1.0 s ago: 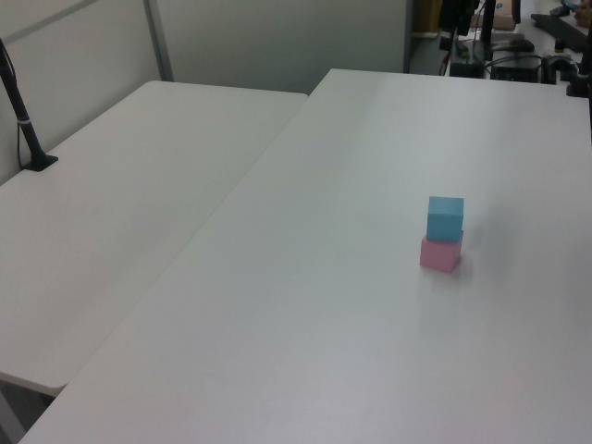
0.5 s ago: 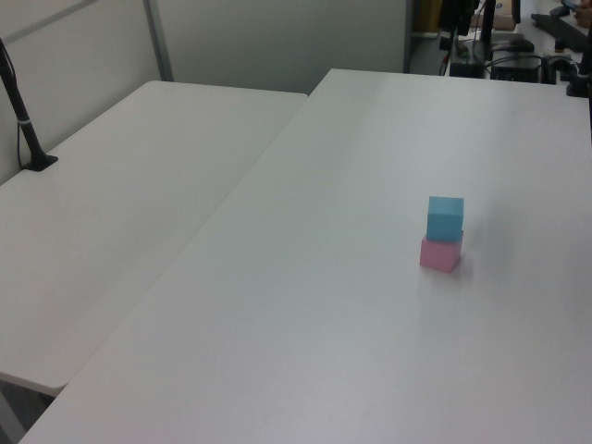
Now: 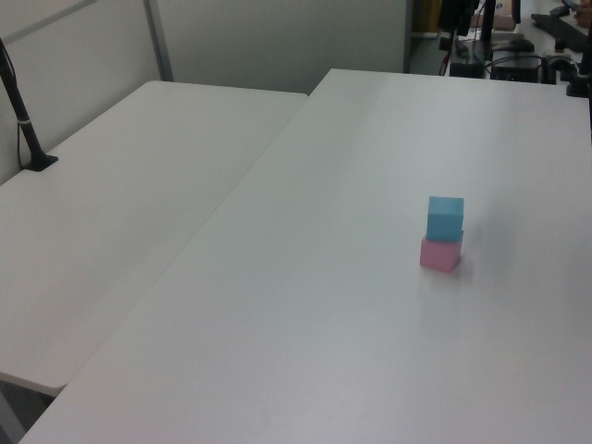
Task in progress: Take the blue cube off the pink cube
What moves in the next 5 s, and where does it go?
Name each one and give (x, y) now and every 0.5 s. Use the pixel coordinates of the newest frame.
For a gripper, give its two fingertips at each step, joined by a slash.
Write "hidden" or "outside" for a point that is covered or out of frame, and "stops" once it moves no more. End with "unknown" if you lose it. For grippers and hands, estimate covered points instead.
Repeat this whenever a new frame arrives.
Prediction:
blue cube: (445, 219) (445, 219) (445, 219) (445, 219) (445, 219) (445, 216) (440, 175) (447, 138) (444, 139) (439, 156) (438, 157)
gripper: (462, 37)/(446, 51) (467, 47)/(453, 62) (469, 100)/(461, 120) (470, 158)/(467, 182) (457, 191)/(450, 216) (453, 211)/(447, 235) (445, 171)/(442, 184) (455, 124)/(454, 133) (447, 130)/(445, 139) (444, 148)/(442, 159) (445, 119)/(438, 135)

